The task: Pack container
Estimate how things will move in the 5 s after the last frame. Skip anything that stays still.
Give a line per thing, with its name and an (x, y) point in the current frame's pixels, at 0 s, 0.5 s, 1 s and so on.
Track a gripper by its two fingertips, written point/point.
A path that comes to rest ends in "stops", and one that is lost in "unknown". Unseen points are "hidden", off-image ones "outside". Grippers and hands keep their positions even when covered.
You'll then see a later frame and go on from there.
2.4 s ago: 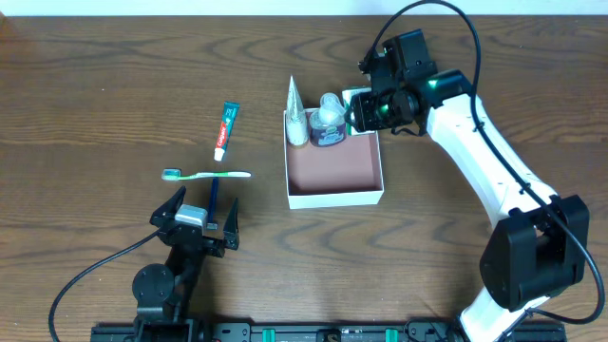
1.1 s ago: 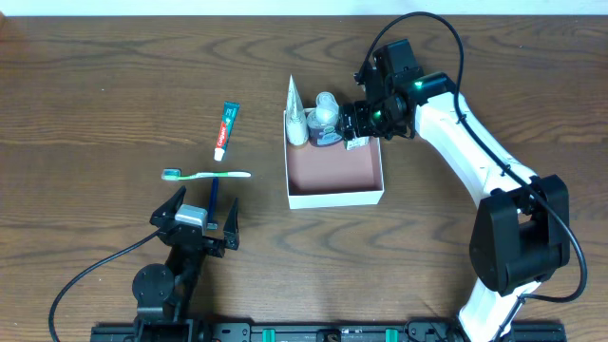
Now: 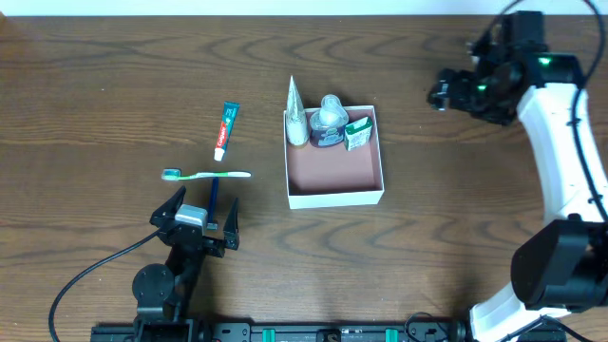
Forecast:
robot's left gripper: (186, 189)/(236, 205) (192, 188)/(242, 207) (187, 193)/(239, 211) (177, 194)/(231, 204) (192, 186)/(238, 189) (184, 180)/(228, 177) (188, 195)/(227, 189) (196, 196)/(224, 192) (193, 196)/(216, 193) (199, 194)/(201, 193) (206, 178)/(208, 178)
robot's right gripper: (432, 98)/(475, 111) (485, 113)/(530, 133) stops

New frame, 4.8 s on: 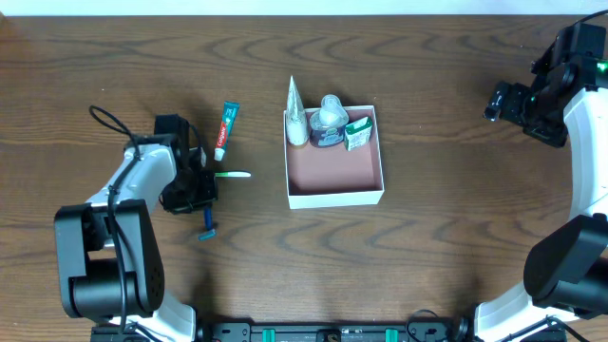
blue razor: (207, 215) hidden hidden hidden hidden (330, 187) stops
robot's left gripper: (204, 202)/(206, 202) (234, 126)/(236, 126) (346, 162)/(347, 163) (350, 155)/(351, 178) (348, 138)/(359, 179) (224, 117)/(281, 142) (186, 117)/(240, 118) (189, 152)/(228, 128) (195, 137)/(237, 129) (198, 130)/(240, 130) (211, 132)/(231, 133)

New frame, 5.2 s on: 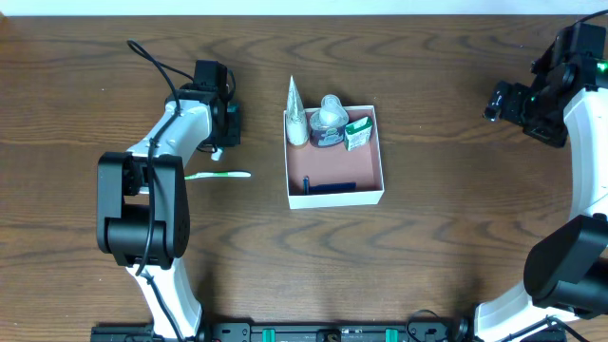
teal toothpaste tube: (224, 131) (224, 134) (224, 143) (225, 144) (225, 144) (225, 144) (225, 144) (223, 144) (221, 148) (239, 82) (326, 122)
robot's left gripper: (216, 132)/(226, 132) (220, 135)/(227, 135) (214, 95)/(220, 95) (223, 96)/(231, 97) (217, 125)/(234, 125) (208, 141)/(233, 140) (212, 148)/(232, 148) (218, 150)/(227, 150) (220, 156)/(221, 156) (247, 104)/(248, 104) (319, 145)/(319, 146)

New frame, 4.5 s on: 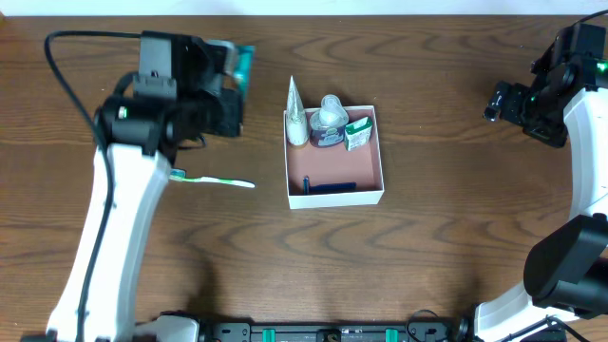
teal toothpaste tube: (239, 82) (326, 122) (331, 155) (336, 181) stops
robot's left gripper: (247, 104)/(248, 104) (319, 145)/(319, 146) (321, 156)/(323, 163) (324, 146)/(330, 170) (313, 149)/(335, 179) (184, 137)/(216, 124) (198, 173)/(221, 153) (212, 177)/(232, 156) (221, 191)/(240, 168) (220, 186)/(228, 178) (223, 181)/(224, 181)

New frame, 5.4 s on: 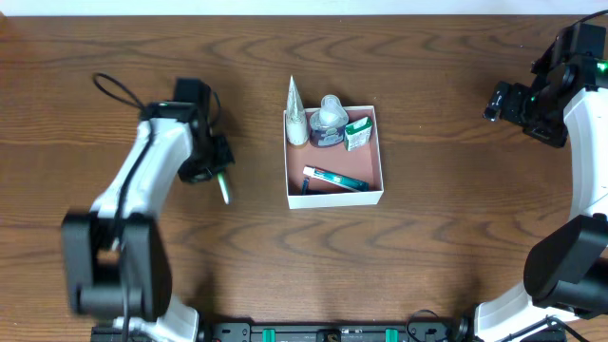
green and white toothbrush: (216, 160) (268, 126) (333, 160) (333, 160) hidden hidden hidden (334, 166) stops
robot's left gripper: (219, 167)/(220, 167) (279, 140)/(280, 141) (326, 172)/(326, 173) (322, 164)/(323, 167) (323, 150)/(327, 175) (307, 142)/(339, 191) (248, 197)/(289, 245) (196, 201)/(254, 238) (162, 176)/(225, 191) (180, 179)/(235, 194) (180, 185)/(233, 198)

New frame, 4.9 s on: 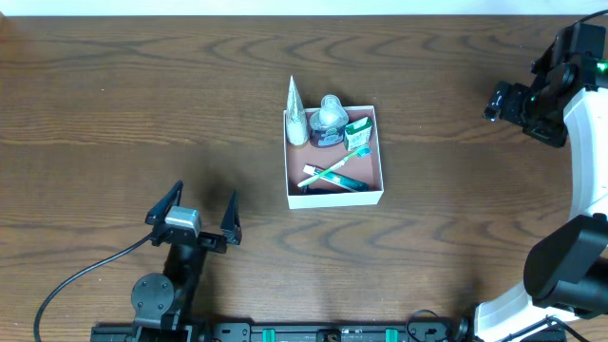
robot's left gripper: (182, 185)/(235, 199) (173, 192)/(223, 197) stops
robot's right gripper: (488, 113)/(533, 133) (488, 113)/(533, 133) (488, 113)/(533, 133) (488, 113)/(533, 133) (489, 112)/(534, 132) (484, 93)/(546, 104) (464, 137)/(526, 131) (443, 178)/(500, 165) (434, 189)/(486, 176) (426, 197)/(475, 187) (426, 197)/(475, 187)

